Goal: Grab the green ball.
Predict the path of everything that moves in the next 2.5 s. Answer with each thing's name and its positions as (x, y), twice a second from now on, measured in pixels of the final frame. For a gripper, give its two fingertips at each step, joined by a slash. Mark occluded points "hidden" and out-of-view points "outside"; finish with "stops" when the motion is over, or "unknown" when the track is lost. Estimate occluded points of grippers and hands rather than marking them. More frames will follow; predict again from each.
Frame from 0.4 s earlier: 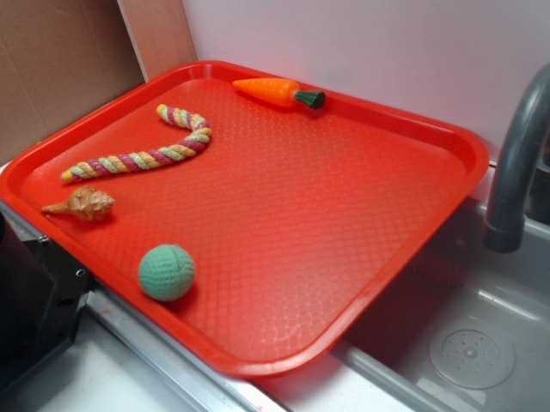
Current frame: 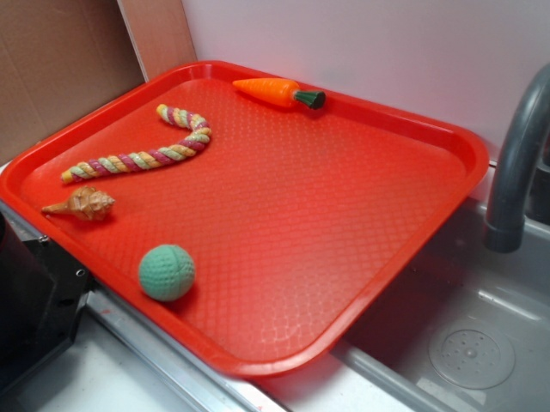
green ball: (167, 273) (167, 273) (168, 275) (187, 281) (142, 237) (92, 191)
robot's right gripper: outside (85, 147)/(121, 177) (102, 233)/(139, 266) (185, 273)/(218, 319) (198, 277)/(223, 308) (95, 164)/(114, 178)

